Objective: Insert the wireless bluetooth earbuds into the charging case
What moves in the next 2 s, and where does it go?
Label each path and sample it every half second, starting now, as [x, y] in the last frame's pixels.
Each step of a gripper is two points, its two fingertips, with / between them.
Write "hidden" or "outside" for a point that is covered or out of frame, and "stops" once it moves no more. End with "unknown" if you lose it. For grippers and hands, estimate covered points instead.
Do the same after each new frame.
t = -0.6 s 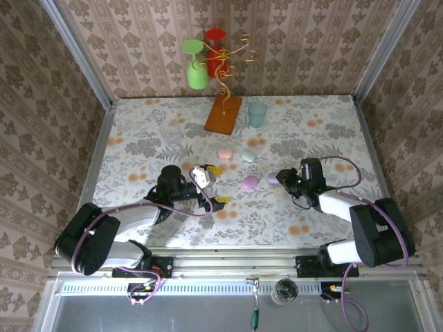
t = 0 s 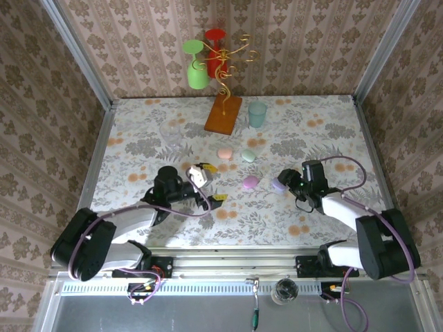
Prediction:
robot's left gripper: [218, 171]/[227, 194] [178, 152]/[200, 166] [133, 165]/[158, 167] [133, 157]/[157, 157] [134, 157]/[158, 157]
robot's right gripper: [282, 176]/[292, 185] [296, 160]/[318, 167] [302, 156]/[327, 158] [299, 155]/[323, 157] [298, 154]/[322, 156]

